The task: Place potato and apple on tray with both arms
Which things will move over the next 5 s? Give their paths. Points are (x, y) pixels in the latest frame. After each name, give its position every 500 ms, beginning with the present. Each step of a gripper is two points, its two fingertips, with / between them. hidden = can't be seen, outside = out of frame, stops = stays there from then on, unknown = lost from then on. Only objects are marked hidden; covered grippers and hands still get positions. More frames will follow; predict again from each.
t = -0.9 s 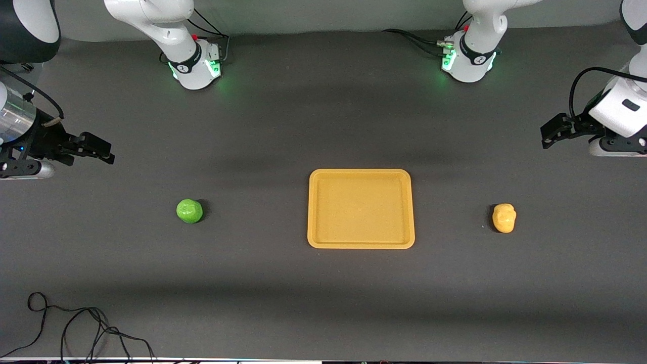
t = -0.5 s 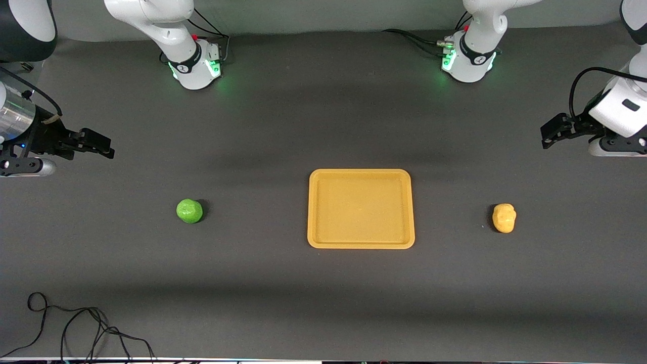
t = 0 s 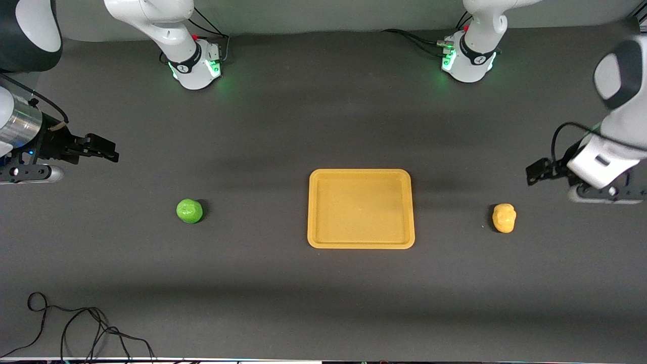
green apple: (189, 210) (189, 210) (189, 210) (189, 210) (189, 210) (189, 210) (188, 210) (188, 210) (223, 209) (261, 207) (292, 208)
yellow potato: (503, 217) (503, 217) (503, 217) (476, 208) (461, 203) hidden hidden hidden hidden (394, 210) (394, 210)
robot's left gripper: (531, 181)/(569, 182) (504, 216)/(535, 218) (487, 219)/(514, 221) (483, 216)/(500, 216) (409, 208)/(428, 206) (386, 212)/(403, 210) (385, 213)/(402, 211) (382, 216)/(410, 213) (412, 217)/(444, 212) (503, 175)/(541, 167) (559, 146)/(603, 145)
robot's right gripper: (80, 160)/(116, 159) (84, 164)/(120, 163) (91, 167)/(125, 165) (122, 184)/(153, 181) (150, 200)/(178, 197) (172, 209)/(197, 206) (173, 207)/(196, 205) (174, 207)/(196, 205) (176, 209)/(196, 208) (226, 202)/(247, 201) (317, 208)/(337, 209)

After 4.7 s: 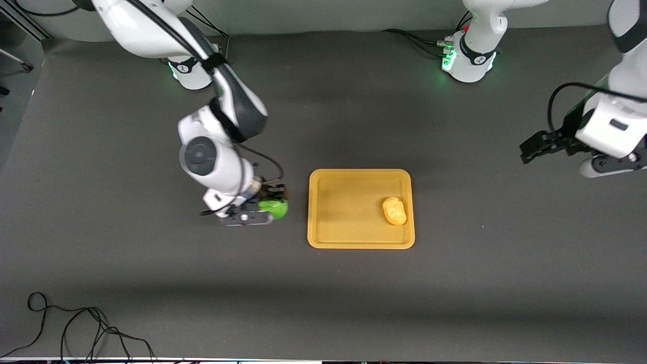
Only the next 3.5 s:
green apple: (274, 206) (302, 209) (331, 211) (347, 212) stops
robot's left gripper: (525, 160)/(566, 153) (559, 150)/(603, 150) (545, 164)/(587, 165) (546, 171)/(589, 173) (536, 174)/(578, 177) (539, 174)/(581, 177) (551, 177)/(591, 177) (546, 177)/(587, 177)
robot's right gripper: (260, 201)/(281, 200) (328, 213)/(347, 214) (332, 213)/(351, 214) (335, 206)/(355, 207) (318, 213)/(347, 215) (224, 207)/(257, 212) (123, 186)/(162, 189) (70, 153)/(108, 154)

